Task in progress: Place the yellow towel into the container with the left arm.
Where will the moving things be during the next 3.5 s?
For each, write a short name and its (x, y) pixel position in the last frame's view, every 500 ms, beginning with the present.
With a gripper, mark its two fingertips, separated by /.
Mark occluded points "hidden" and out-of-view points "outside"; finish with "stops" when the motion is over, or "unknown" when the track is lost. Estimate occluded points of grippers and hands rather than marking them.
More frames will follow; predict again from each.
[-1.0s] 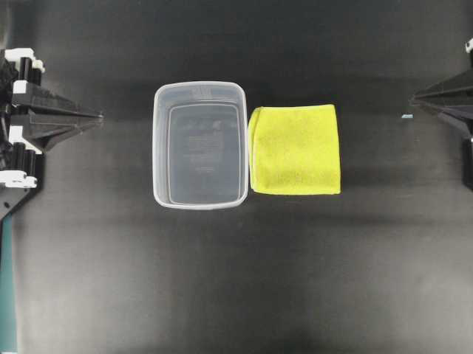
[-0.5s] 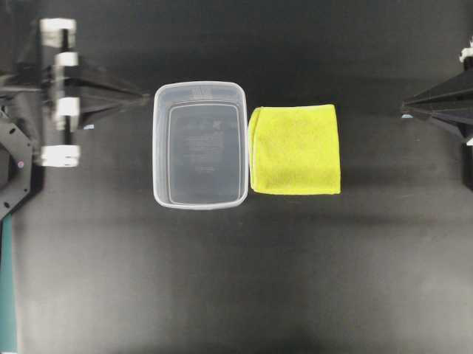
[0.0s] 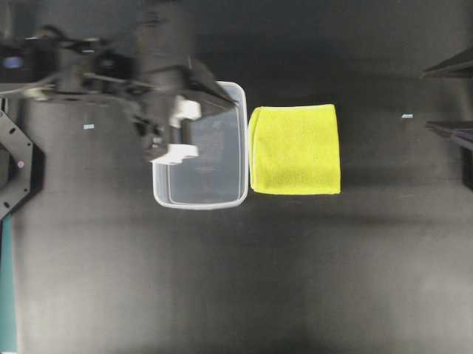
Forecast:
yellow towel: (295, 150) (295, 150) (295, 150) (295, 152) (284, 146) (205, 128) (201, 132) (202, 134)
robot's left gripper: (235, 95)/(236, 105) (289, 87)/(291, 141) (303, 118)/(302, 164) (302, 136)/(300, 164) (314, 139)/(313, 147) (218, 110)/(217, 119) (200, 120)/(199, 129) (201, 118)/(200, 136)
robot's right gripper: (433, 126)/(430, 64) (446, 119)/(446, 60) outside outside outside stops

